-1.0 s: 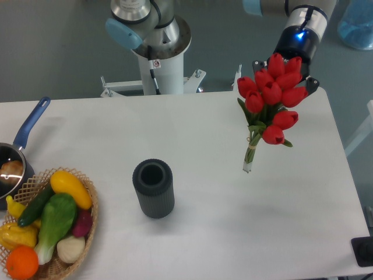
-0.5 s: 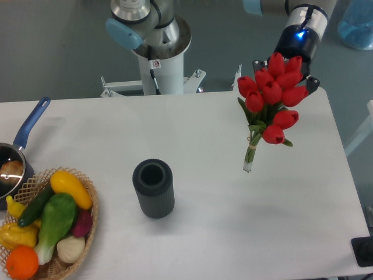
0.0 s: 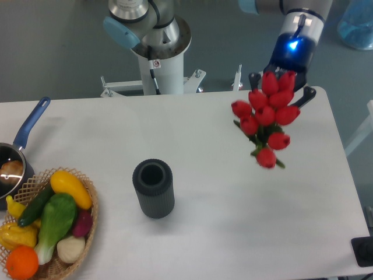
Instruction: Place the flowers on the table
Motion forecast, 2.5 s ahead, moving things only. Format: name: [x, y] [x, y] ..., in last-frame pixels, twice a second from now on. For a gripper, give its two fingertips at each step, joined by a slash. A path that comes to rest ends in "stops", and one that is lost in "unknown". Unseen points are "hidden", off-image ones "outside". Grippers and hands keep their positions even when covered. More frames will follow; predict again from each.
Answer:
red tulip bouquet: [267, 117] [260, 152] [243, 169] [229, 183] [225, 188] [226, 189]
gripper: [274, 128]/[262, 124] [271, 150]/[261, 148] [253, 165]/[245, 162] [239, 178]/[231, 174] [234, 185]/[223, 179] [260, 182]/[229, 170]

